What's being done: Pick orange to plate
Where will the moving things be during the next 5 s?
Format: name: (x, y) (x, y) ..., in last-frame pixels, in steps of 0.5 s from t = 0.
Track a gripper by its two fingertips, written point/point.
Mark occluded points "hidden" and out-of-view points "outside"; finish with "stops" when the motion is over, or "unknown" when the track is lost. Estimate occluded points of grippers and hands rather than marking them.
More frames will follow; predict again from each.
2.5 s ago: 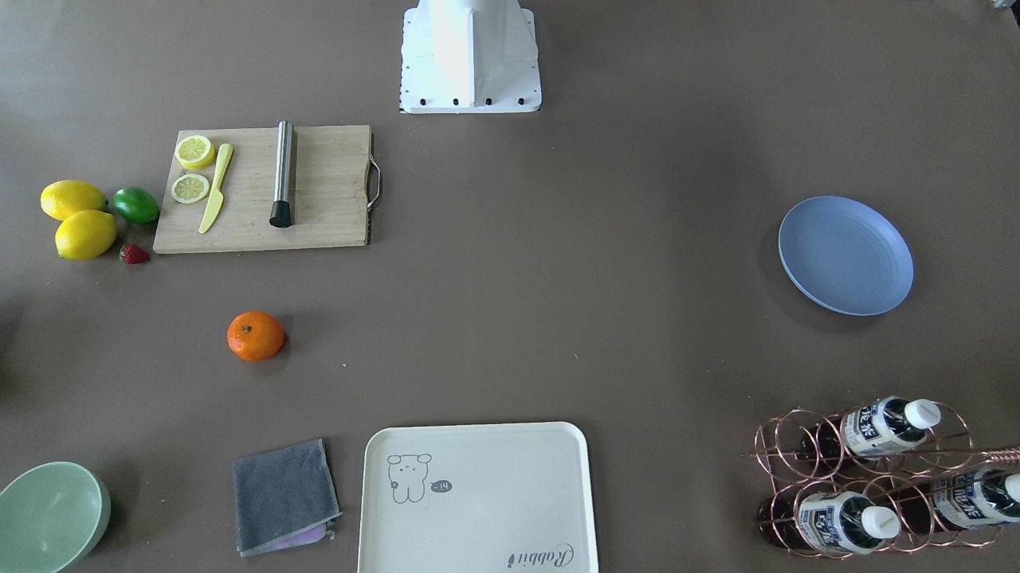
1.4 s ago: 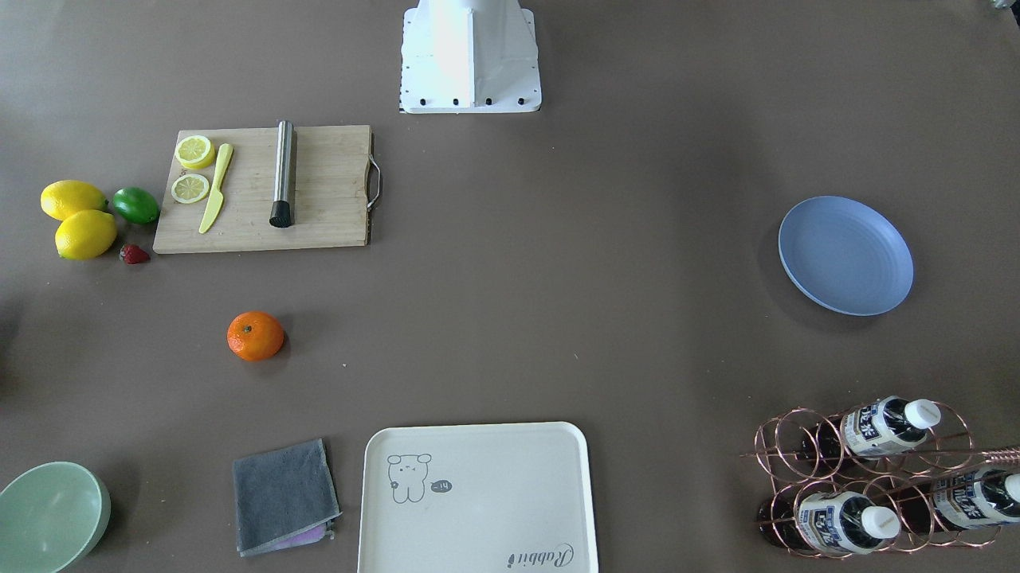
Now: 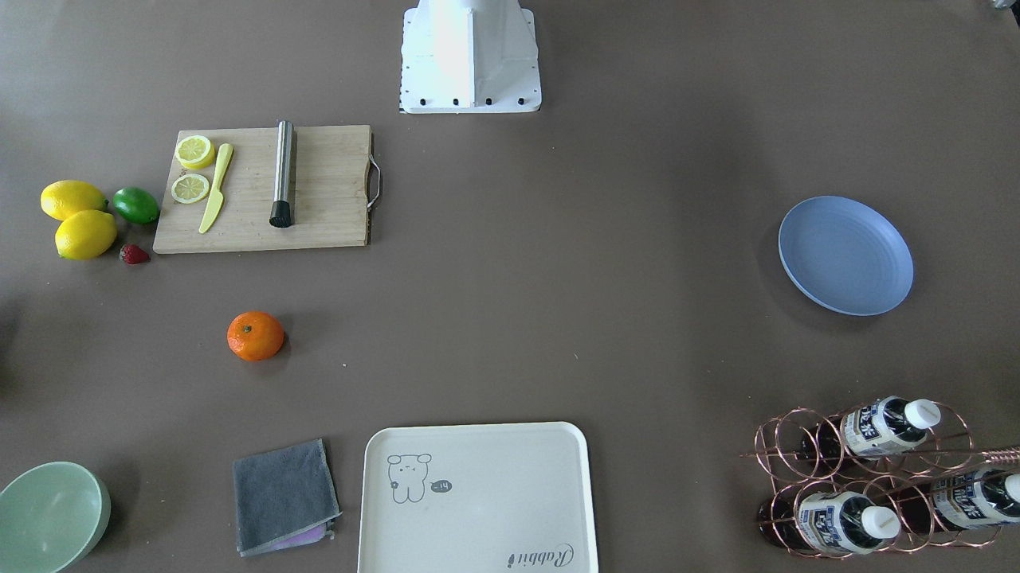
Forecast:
robot's left gripper: outside outside outside outside outside outside outside (1017, 255)/(962, 240) (956, 268)/(907, 254) (932, 266)/(885, 251) (920, 262)/(874, 248)

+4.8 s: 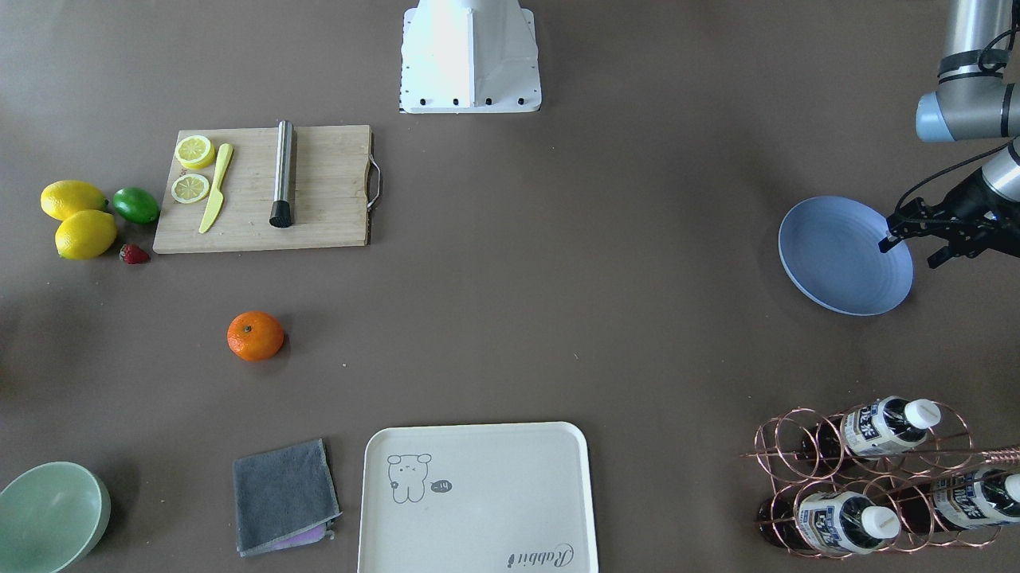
blue plate: (846, 255) (846, 255) (842, 249) (835, 239) (800, 235) (711, 241) (622, 247) (543, 249) (498, 240) (465, 234) (465, 234)
robot's left gripper: (925, 264)/(879, 249) (916, 260)/(874, 246) (897, 252)/(886, 249) (882, 242)/(879, 241) (888, 240)/(886, 240) (820, 249)/(818, 248) (710, 255)/(708, 254) (597, 240)/(595, 239) (532, 223)/(529, 223) (529, 228)/(526, 228) (543, 228)/(512, 226)
robot's right gripper: outside outside outside outside outside outside (76, 324)/outside (196, 319)/(129, 319) (235, 311)/(171, 312) (271, 321)/(208, 321) (281, 343)/(220, 343)

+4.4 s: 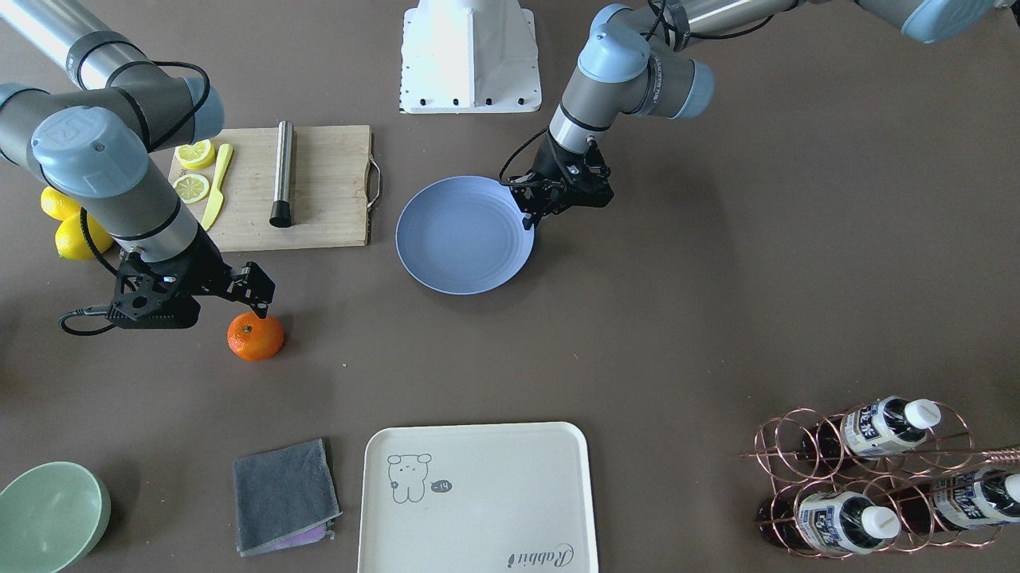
orange: (255, 336) (255, 336) (254, 335) (252, 333) (311, 300) (377, 265) (425, 239) (441, 232) (456, 226) stops
robot's left gripper: (529, 228)/(526, 228) (541, 230)/(517, 228) (549, 223)/(502, 220) (549, 223)/(502, 219) (571, 236)/(521, 228) (672, 272)/(616, 259) (793, 287)/(730, 274) (836, 286)/(773, 278) (837, 287)/(775, 279) (832, 285)/(771, 276) (885, 271)/(822, 260)
robot's right gripper: (263, 315)/(200, 315) (280, 337)/(217, 336) (283, 348)/(224, 348) (280, 346)/(233, 346) (296, 325)/(246, 323) (382, 288)/(334, 286) (464, 239)/(419, 238) (484, 226)/(442, 226) (481, 236)/(439, 235) (491, 233)/(436, 232) (407, 220)/(339, 217)

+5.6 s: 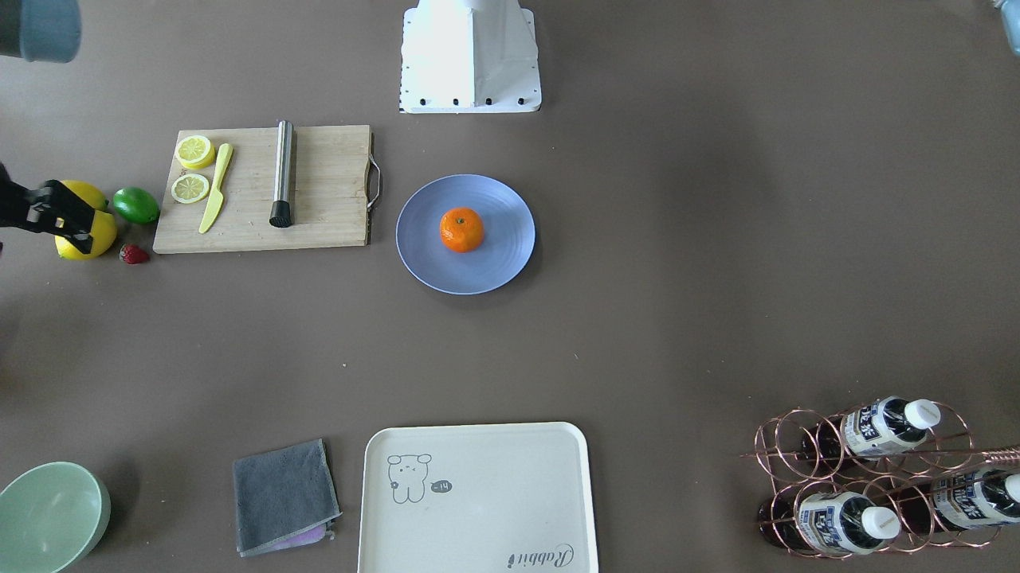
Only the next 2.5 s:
robot's right gripper: (89, 248)/(5, 254) outside outside outside outside outside

